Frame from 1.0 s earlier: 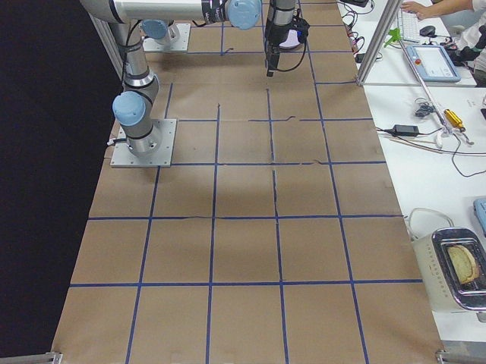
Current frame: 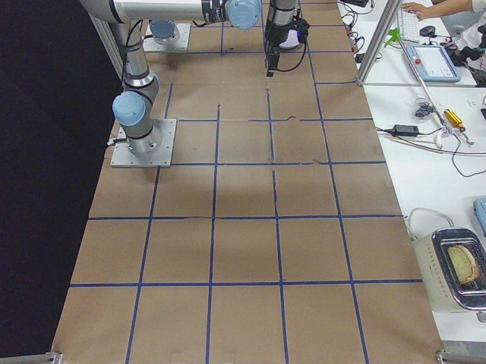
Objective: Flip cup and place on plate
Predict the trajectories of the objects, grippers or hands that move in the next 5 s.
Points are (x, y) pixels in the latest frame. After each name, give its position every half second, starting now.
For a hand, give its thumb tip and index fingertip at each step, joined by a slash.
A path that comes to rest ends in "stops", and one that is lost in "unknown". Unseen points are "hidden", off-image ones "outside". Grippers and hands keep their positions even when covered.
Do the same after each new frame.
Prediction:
human hand: (406, 10)/(401, 6) (411, 7)/(407, 3) (415, 5)/(411, 2) outside outside outside outside outside outside outside outside

